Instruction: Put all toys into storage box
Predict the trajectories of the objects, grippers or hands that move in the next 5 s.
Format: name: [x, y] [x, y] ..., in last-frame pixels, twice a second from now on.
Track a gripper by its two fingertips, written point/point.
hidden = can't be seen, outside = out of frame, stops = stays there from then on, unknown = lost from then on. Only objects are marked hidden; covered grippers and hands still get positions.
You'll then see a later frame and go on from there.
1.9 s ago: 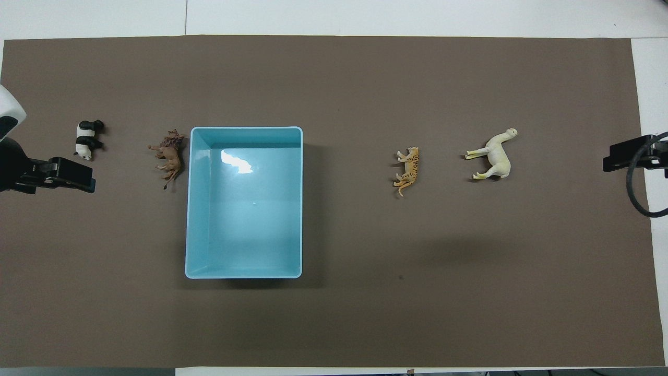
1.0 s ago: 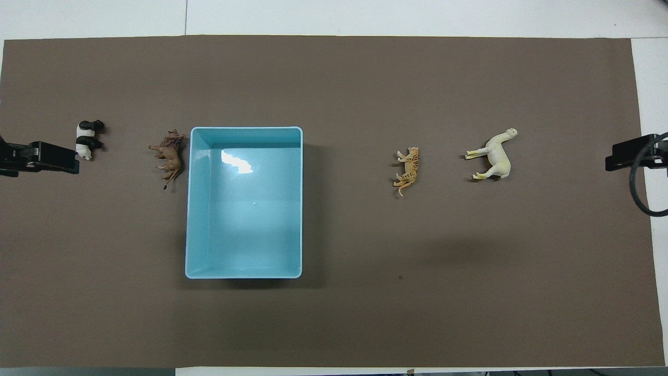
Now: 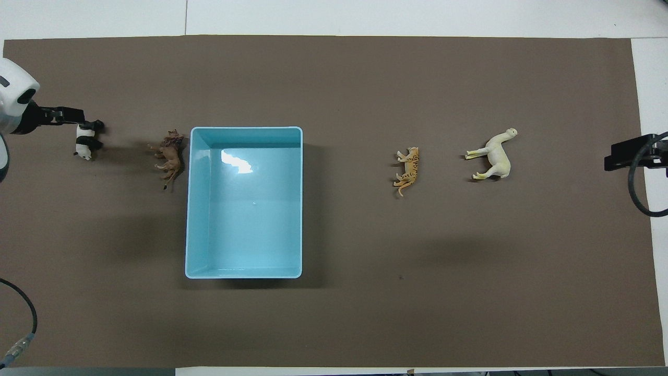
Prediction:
black and white toy panda: [89, 139] [89, 139] [89, 139] [90, 141] [100, 144] [156, 164] [241, 197] [232, 209] [224, 207] stops
robot's left gripper: [74, 118]/[32, 120] [101, 129]/[63, 131] [106, 138]/[69, 140] [100, 140]/[78, 141] [108, 135]/[83, 140] [207, 171]/[183, 181] [238, 172]/[202, 192] [140, 126]/[108, 157] [142, 133]/[104, 146] [174, 150]/[137, 151] [180, 149]/[144, 150]
robot's right gripper: [667, 170]/[610, 164] [666, 169]/[608, 164] [666, 169]/[607, 164] [666, 169]/[607, 164] [666, 169]/[608, 164] [666, 169]/[608, 164] [643, 162]/[588, 157] [547, 147]/[505, 147] [525, 148]/[488, 151] [516, 147]/[480, 156] [514, 153]/[480, 165]

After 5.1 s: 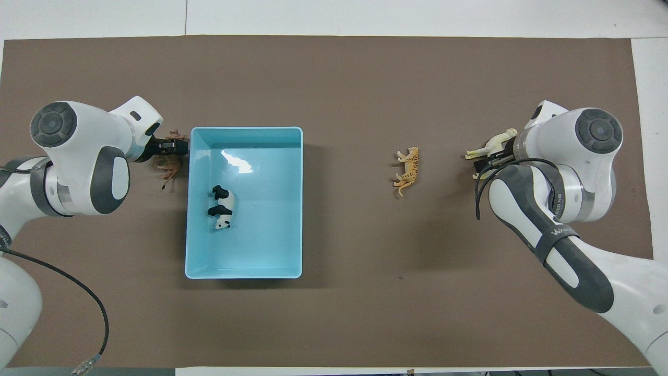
brown toy lion: [170, 157] [166, 151] [156, 140] [189, 156] [235, 181] [262, 182] [271, 183] [271, 183] hidden [271, 183] [271, 183]
cream toy horse: [495, 156] [496, 153] [479, 138] [429, 122] [390, 134] [336, 150] hidden hidden [254, 230] stops
robot's left gripper: [180, 149]/[145, 150] [175, 147]/[150, 149] [145, 130]/[118, 135] [199, 144]/[172, 158] [220, 165]/[180, 186] [138, 171]/[87, 184] [105, 195]/[49, 196] [110, 191]/[54, 191] [110, 195]/[55, 194] [107, 186]/[52, 186] [106, 180]/[50, 181]
robot's right gripper: [513, 153]/[480, 164] [500, 158]/[485, 163] [496, 132]/[480, 137] [440, 125]/[421, 128] [422, 129]/[403, 132] [374, 143]/[355, 145] [286, 178]/[267, 181] [265, 206]/[246, 206] [285, 203]/[242, 191] [377, 147]/[335, 135] [422, 160]/[386, 152]

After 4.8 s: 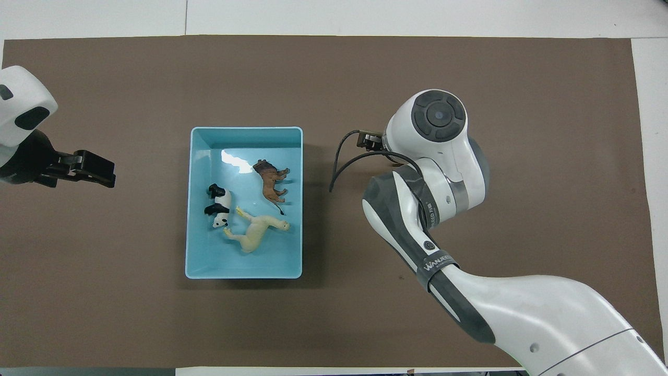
orange toy tiger: hidden [408, 170] [408, 170] [408, 170] [401, 161] [316, 157] hidden hidden [276, 203] stops
robot's right gripper: [407, 156]/[370, 147] [433, 160]/[397, 153] [428, 170]/[393, 166] [413, 171]/[402, 170] [404, 157]/[401, 157] [320, 154]/[316, 154] [267, 197]/[263, 197] [278, 202]/[244, 196] [339, 154]/[295, 140] [496, 100]/[452, 100] [584, 103]/[537, 104]

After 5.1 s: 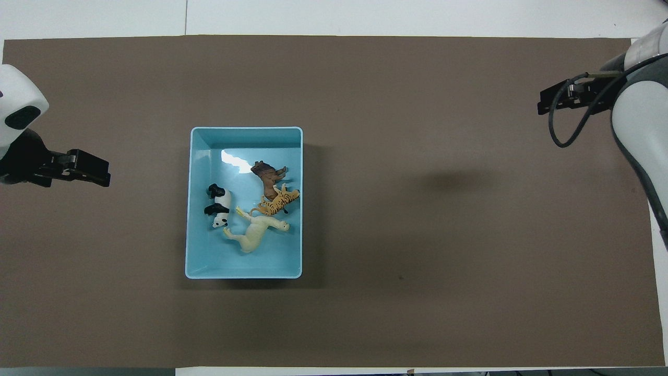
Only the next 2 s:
robot's right gripper: [590, 109]/[542, 110] [623, 166]/[571, 166] [655, 168]/[601, 170] [659, 162]/[603, 160] [655, 160]/[599, 159]

